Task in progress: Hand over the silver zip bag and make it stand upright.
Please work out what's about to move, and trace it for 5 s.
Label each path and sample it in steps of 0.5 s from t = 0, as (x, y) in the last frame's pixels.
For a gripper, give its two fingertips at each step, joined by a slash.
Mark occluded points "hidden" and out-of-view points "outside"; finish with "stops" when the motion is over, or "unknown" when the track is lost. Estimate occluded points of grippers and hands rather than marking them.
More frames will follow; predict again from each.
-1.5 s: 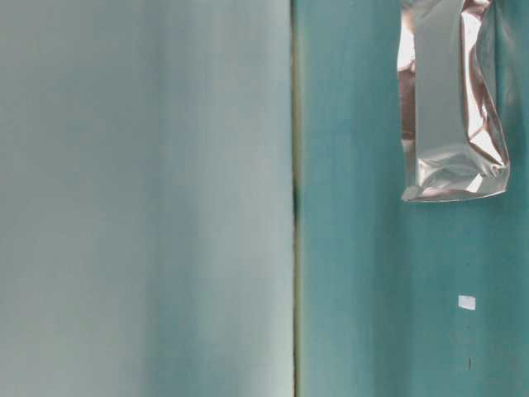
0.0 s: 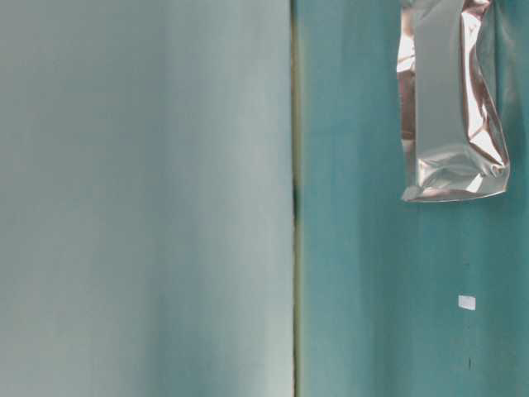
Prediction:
silver zip bag: (450, 84) (450, 84) (450, 84) (451, 86) (451, 90) (451, 94) (406, 86) (352, 76) (319, 92) (317, 131) (319, 153)
left gripper: outside outside outside outside outside outside outside (238, 43)/(235, 45) (232, 75)/(230, 76) (239, 121)/(237, 122) (246, 146)/(244, 147)

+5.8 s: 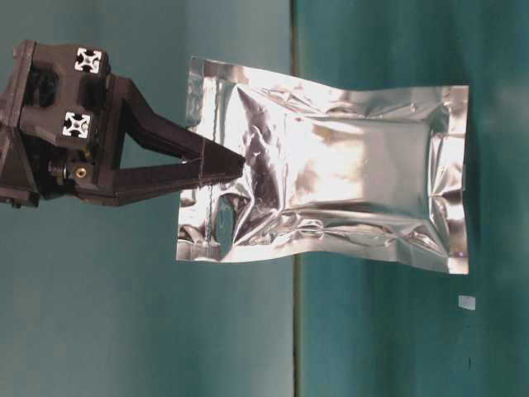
silver zip bag: (322, 169) (323, 169) (325, 169) (329, 170) (330, 170) stops
left gripper: (244, 166)/(241, 166) (250, 166)/(247, 166) (256, 166)/(253, 166) (262, 167)/(260, 167) (266, 168)/(263, 168) (267, 167)/(264, 167) (267, 167)/(264, 167) (267, 169)/(265, 169) (270, 172)/(266, 173) (282, 160)/(247, 175) (219, 125)/(196, 129)
right gripper: outside outside outside (358, 274)/(331, 275) (384, 249)/(349, 252) (412, 193)/(369, 203) (405, 162)/(382, 173) (398, 159)/(388, 167) (399, 161)/(389, 170) (401, 166)/(391, 174) (401, 166)/(392, 174)

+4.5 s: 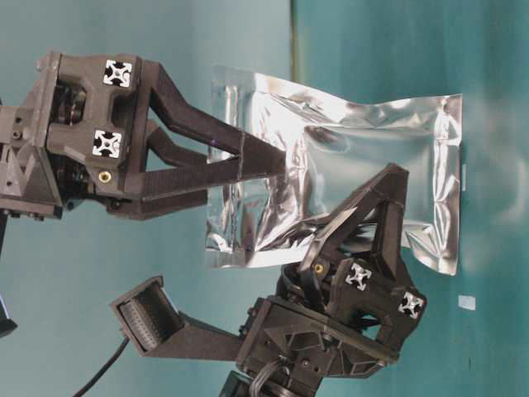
left gripper: (285, 162)/(250, 177) (223, 127)/(199, 132) (180, 94)/(164, 91) (169, 63)/(153, 58) (157, 32)/(143, 25) (152, 20)/(139, 12) (152, 21)/(139, 13) (152, 21)/(139, 13) (155, 21)/(141, 13) stops

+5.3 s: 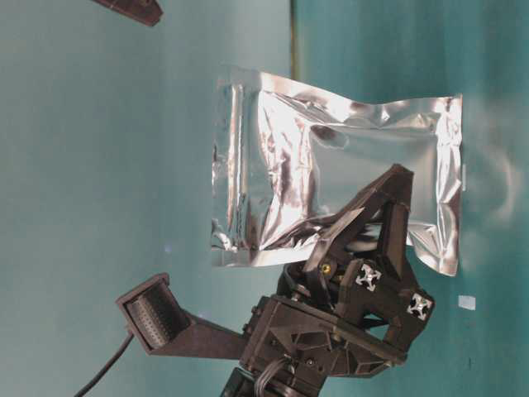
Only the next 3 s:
left gripper: (159, 19)/(145, 11) (160, 18)/(147, 10) (162, 17)/(149, 9) (165, 16)/(152, 8) (168, 15)/(155, 7) (170, 15)/(157, 7) (172, 13)/(160, 7)

